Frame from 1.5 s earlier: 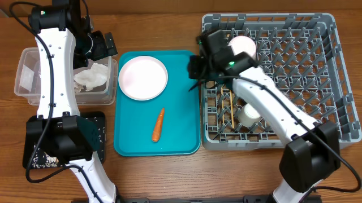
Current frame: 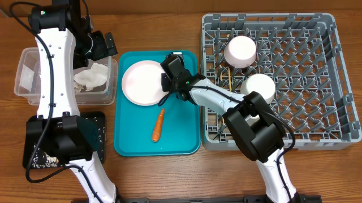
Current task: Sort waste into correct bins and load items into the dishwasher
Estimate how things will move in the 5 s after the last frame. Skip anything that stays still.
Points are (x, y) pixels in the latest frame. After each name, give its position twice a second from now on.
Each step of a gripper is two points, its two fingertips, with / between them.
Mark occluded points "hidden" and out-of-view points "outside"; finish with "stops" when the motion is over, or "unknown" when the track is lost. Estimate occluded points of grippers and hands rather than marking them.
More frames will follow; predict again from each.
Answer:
pale pink plate: (144, 83) hidden hidden hidden hidden (224, 83) (225, 81) (226, 77) (224, 74) (222, 73) (218, 82)
robot's right gripper: (170, 77)/(170, 77) (179, 59)/(179, 59) (236, 43)/(236, 43) (250, 63)/(250, 63) (243, 63)/(243, 63) (226, 65)/(234, 62) (240, 62)/(257, 61) (235, 74)/(251, 75) (232, 76)/(238, 77) (231, 72)/(237, 73) (215, 79)/(223, 78)

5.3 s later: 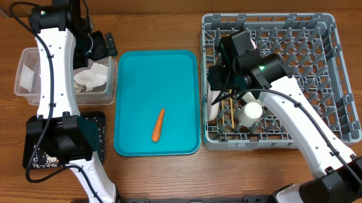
robot's left gripper: (89, 65)/(116, 55) (89, 65)/(116, 55) (89, 65)/(116, 55) (89, 61)/(116, 51) (106, 75)/(133, 64) (130, 91)/(157, 86) (142, 108)/(158, 107) (155, 113)/(165, 113) (154, 121)/(165, 122) (151, 126)/(167, 127) (151, 128)/(169, 129)
robot's right gripper: (208, 79)/(225, 77) (210, 57)/(234, 55) (176, 77)/(204, 71) (183, 76)/(213, 70) (190, 72)/(221, 67) (235, 59)/(266, 63) (239, 57)/(270, 62) stops

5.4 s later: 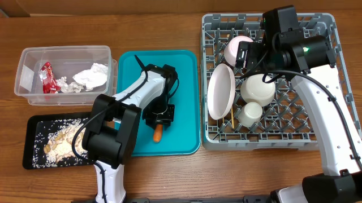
orange carrot: (159, 126) (160, 117) (129, 107) (79, 113) (63, 132) (64, 128) (71, 126) (71, 122) (71, 121) hidden hidden
robot's left gripper: (155, 128)/(164, 129) (156, 126)/(162, 127) (133, 98)/(139, 97) (71, 116)/(76, 112) (61, 139)/(61, 133) (67, 131)/(66, 126) (74, 129)/(74, 124) (74, 133)/(72, 116) (74, 117)/(74, 97) (94, 92)/(110, 76) (99, 87)/(123, 72)

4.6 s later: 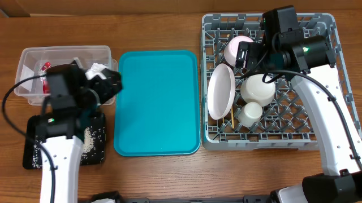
robot's left gripper: (99, 90)/(119, 75) (100, 88)/(124, 74) (104, 94)/(127, 80) (106, 97)/(129, 83) stops
robot's right gripper: (239, 58)/(270, 62) (239, 58)/(270, 62) (239, 58)/(270, 62) (244, 55)/(276, 60) (286, 65)/(326, 71) (333, 129)/outside (302, 113)/(328, 120) (283, 106)/(306, 109) (272, 109)/(299, 111) (267, 112)/(297, 113) (267, 113)/(297, 113)

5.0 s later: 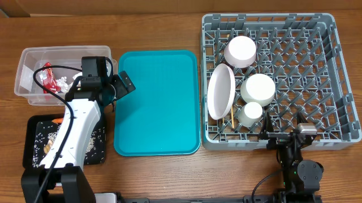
robot's left gripper: (106, 97)/(128, 83) (106, 97)/(128, 83) (106, 97)/(128, 83) (105, 96)/(128, 82) (101, 109)/(125, 95) (95, 153)/(119, 138) (87, 131)/(110, 115) (95, 123)/(119, 113) (96, 123)/(123, 117) (95, 120)/(126, 119) (95, 120)/(126, 119)

